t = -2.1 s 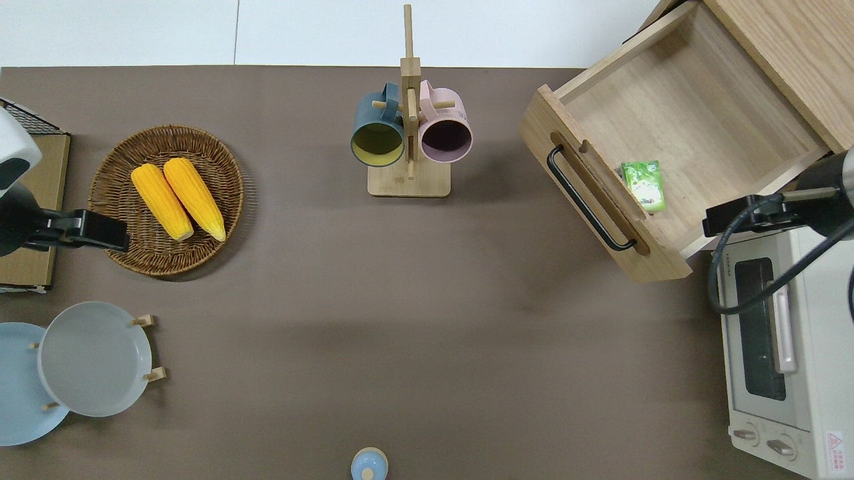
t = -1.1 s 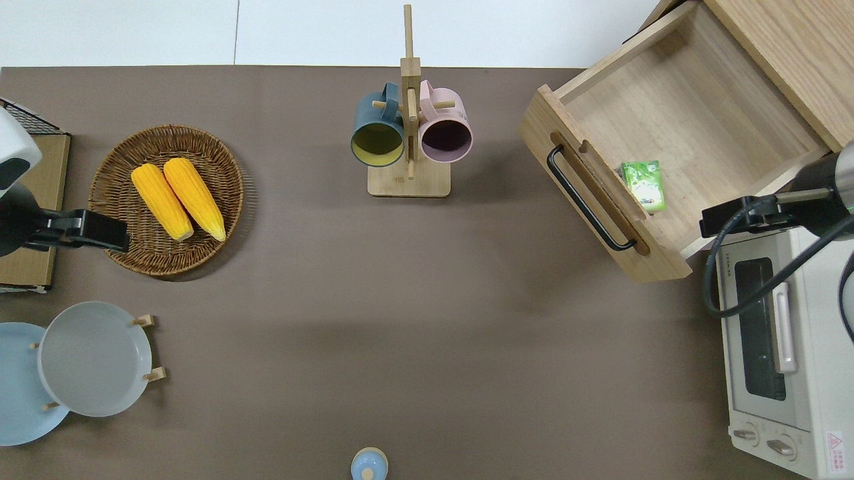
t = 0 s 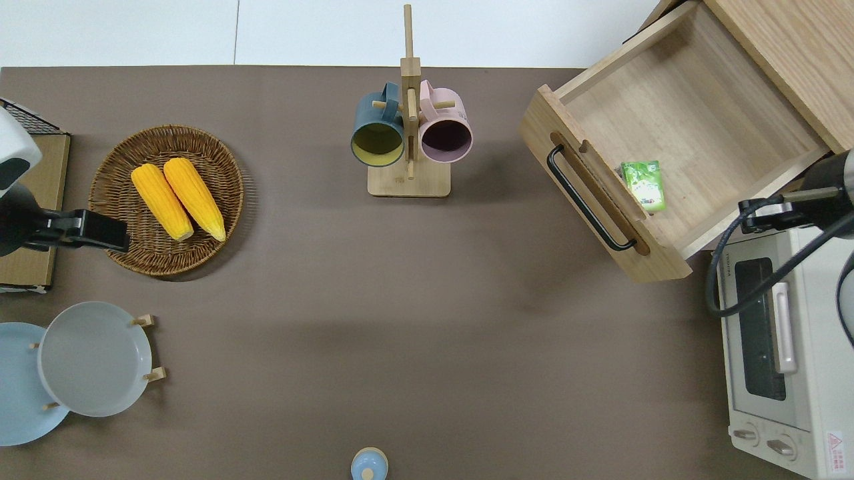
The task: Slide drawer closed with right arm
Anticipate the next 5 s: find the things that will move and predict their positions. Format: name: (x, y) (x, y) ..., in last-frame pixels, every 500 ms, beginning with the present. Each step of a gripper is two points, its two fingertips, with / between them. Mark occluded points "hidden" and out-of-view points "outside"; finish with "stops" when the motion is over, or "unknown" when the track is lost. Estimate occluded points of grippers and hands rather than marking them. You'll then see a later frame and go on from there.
wooden drawer with black handle: (677, 141) (677, 141) (677, 141) (677, 141) (677, 141) (677, 141) (677, 141) (677, 141) (677, 141) (690, 132) (713, 116)
right gripper: (741, 208)/(741, 225) (730, 212)/(730, 229) (688, 224)/(688, 239) (620, 242)/(620, 256) (569, 243)/(570, 257) (555, 229)/(560, 241) (561, 216)/(568, 227) (572, 207)/(579, 217) (583, 197)/(591, 208) (599, 185)/(607, 196) (623, 169)/(631, 180)

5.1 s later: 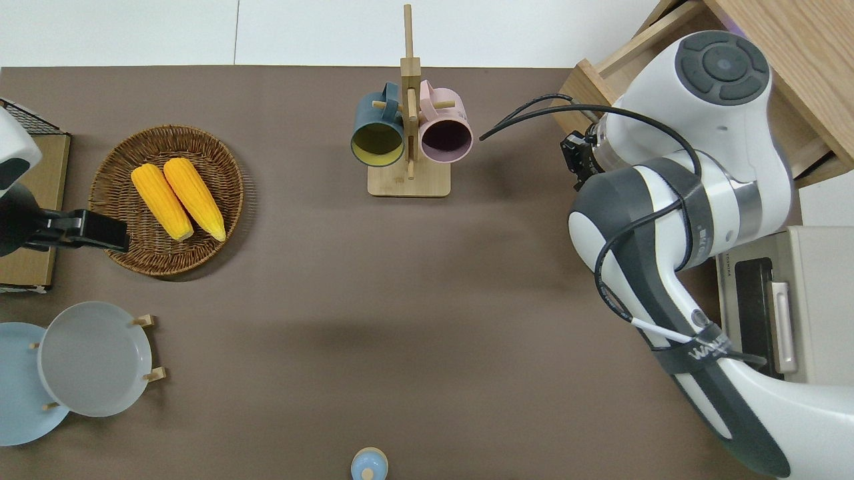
wooden drawer with black handle: (717, 113) (749, 91) (772, 74) (795, 57) (804, 51) (811, 45) stops
right gripper: (626, 167)/(634, 177) (658, 143)/(666, 154) (684, 125)/(692, 136) (708, 108)/(716, 118) (717, 102)/(725, 113) (724, 98)/(732, 108) (715, 101)/(723, 112) (679, 121)/(687, 133) (662, 173)/(665, 188) (698, 209)/(699, 225) (698, 209)/(699, 225)

